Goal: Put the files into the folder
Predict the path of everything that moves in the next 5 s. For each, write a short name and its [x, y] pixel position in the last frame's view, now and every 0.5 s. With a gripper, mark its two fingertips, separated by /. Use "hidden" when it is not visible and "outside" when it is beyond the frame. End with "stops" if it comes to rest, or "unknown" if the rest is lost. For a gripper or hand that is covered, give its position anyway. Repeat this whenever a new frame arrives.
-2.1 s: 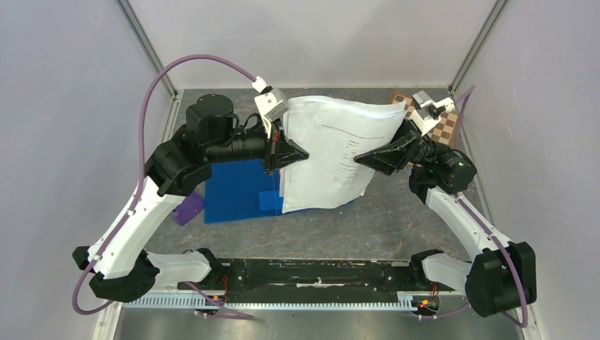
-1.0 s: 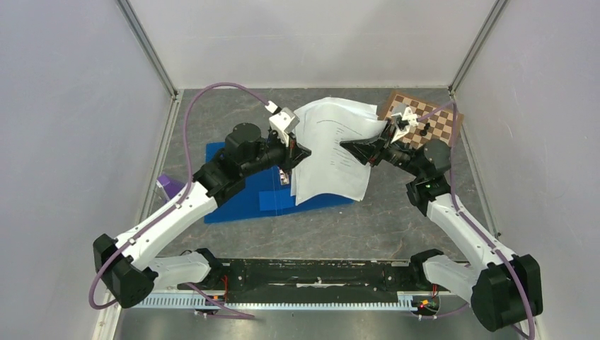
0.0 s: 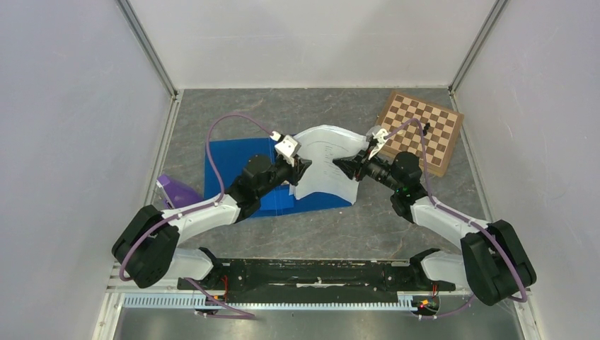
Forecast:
robot's left gripper: [309, 158]/[311, 160] [304, 161]/[311, 166] [305, 161]/[314, 168] [306, 162]/[317, 171] [313, 167]/[317, 170] [317, 169]/[318, 170] [319, 168]/[319, 168] [313, 152]/[313, 152] [306, 159]/[306, 159] [309, 155]/[309, 155] [292, 145]/[303, 148]
robot's right gripper: [333, 160]/[337, 155] [336, 164]/[340, 160] [338, 170]/[342, 165] [338, 172]/[343, 167] [337, 173]/[344, 165] [336, 175]/[346, 165] [338, 175]/[344, 169] [338, 163]/[343, 153] [339, 163]/[341, 155] [337, 154]/[338, 154] [320, 140]/[320, 140]

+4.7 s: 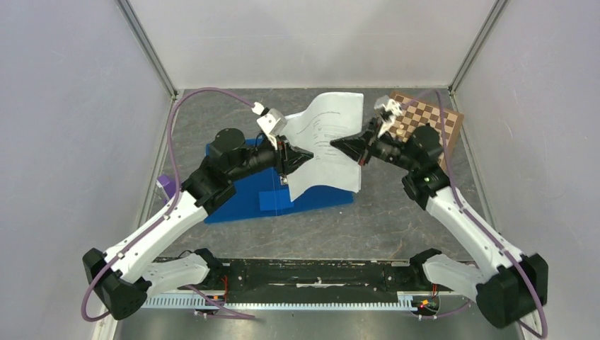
stack of white printed papers: [325, 147] [313, 162] [318, 168] [322, 173] [331, 179] [337, 180] [336, 184] [336, 186] [335, 187] [337, 193] [339, 199]
blue folder: [275, 175] [275, 175] [276, 174] [277, 174] [286, 186] [298, 200] stops
robot's left gripper: [309, 149]/[313, 153] [281, 152]/[292, 152] [280, 160]/[287, 159] [287, 161]/[288, 161] [293, 177]/[294, 177] [306, 185]/[306, 184] [303, 183]/[311, 182] [293, 183]/[293, 183] [296, 194]/[296, 194] stops
robot's right gripper: [332, 141]/[332, 141] [319, 154]/[319, 154] [330, 164]/[330, 164] [333, 166]/[333, 166] [342, 173]/[342, 173] [349, 173]/[349, 173] [346, 176]/[346, 176] [345, 179]/[345, 179] [345, 180]/[345, 180] [347, 186]/[347, 186] [349, 194]/[350, 194]

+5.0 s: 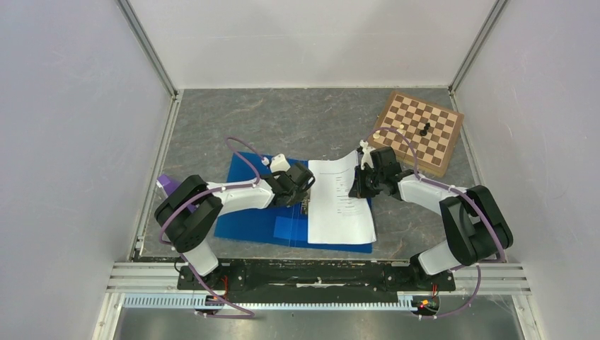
robot's left gripper: [300, 195]/[300, 195] [303, 199]/[303, 199] [303, 202]/[303, 202] [303, 202]/[303, 202] [303, 202]/[303, 202] [303, 202]/[303, 202] [304, 202]/[304, 202] [303, 202]/[303, 202] [301, 204]/[301, 204] [301, 192]/[301, 192] [256, 183]/[264, 178]
robot's right gripper: [349, 194]/[349, 194] [349, 195]/[349, 195] [351, 195]/[351, 195] [350, 198]/[351, 198] [352, 199]/[352, 199] [349, 200]/[351, 200] [344, 200]/[361, 198] [350, 200]/[373, 197] [357, 199]/[381, 197] [333, 195]/[352, 191] [312, 194]/[322, 191]

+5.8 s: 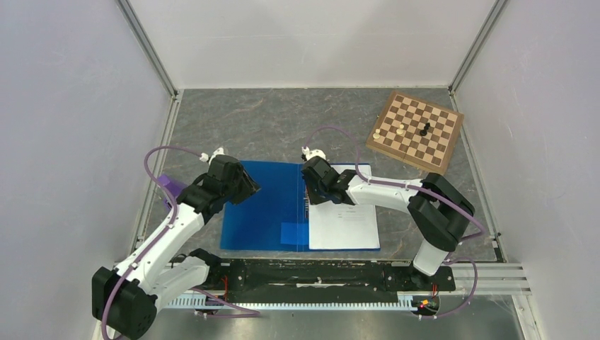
stack of white printed papers: [342, 207] [342, 206] [341, 205] [343, 196] [346, 189] stops
blue folder: [300, 206] [300, 207] [300, 207] [303, 201] [306, 195] stops
robot's left gripper: [250, 191]/[258, 186] [253, 194]/[260, 189] [257, 193]/[265, 188] [263, 195]/[270, 190] [262, 196]/[269, 191] [260, 192]/[268, 187] [259, 190]/[267, 185] [258, 189]/[266, 185] [258, 189]/[266, 185] [258, 190]/[267, 185] [256, 202]/[260, 199]
robot's right gripper: [311, 197]/[313, 196] [309, 200]/[311, 200] [312, 208]/[313, 208] [311, 204]/[313, 204] [320, 195]/[321, 195] [321, 197]/[324, 196] [321, 187]/[327, 186] [303, 177]/[307, 175] [305, 186]/[308, 184] [307, 187]/[309, 186] [309, 191]/[310, 190]

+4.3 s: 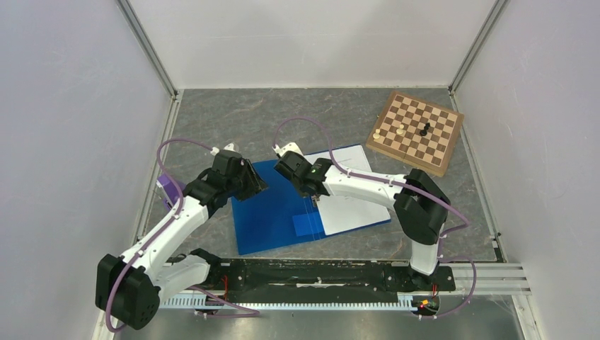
blue folder: [307, 195] [307, 195] [307, 198] [309, 201] [309, 202] [308, 204] [309, 204] [309, 205] stops
robot's left gripper: [258, 190]/[267, 185] [256, 200]/[263, 195] [256, 209]/[256, 209] [255, 211]/[255, 211] [255, 209]/[255, 209] stops
robot's right gripper: [306, 186]/[308, 185] [309, 190]/[310, 189] [309, 192]/[311, 191] [310, 193]/[311, 192] [309, 195]/[311, 194] [311, 196]/[312, 195] [312, 196]/[314, 195] [317, 201]/[317, 201] [318, 206]/[318, 206] [320, 209]/[320, 208] [322, 209]/[322, 209]

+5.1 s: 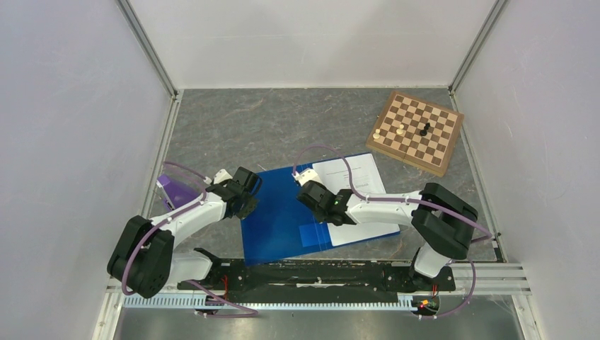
robot's left gripper: [251, 208]/[251, 208] [251, 208]/[251, 208] [251, 208]/[251, 208] [253, 208]/[253, 208] [253, 207]/[253, 207] [254, 207]/[254, 207] [254, 207]/[254, 207] [260, 200]/[261, 199] [232, 192]/[247, 182] [230, 222]/[244, 208] [249, 211]/[260, 199]
robot's right gripper: [322, 210]/[322, 210] [321, 211]/[321, 211] [321, 209]/[321, 209] [319, 206]/[319, 206] [319, 207]/[319, 207] [319, 206]/[319, 206] [321, 206]/[321, 206] [322, 204]/[328, 201] [319, 202]/[331, 194] [313, 202]/[329, 190] [313, 206]/[329, 195]

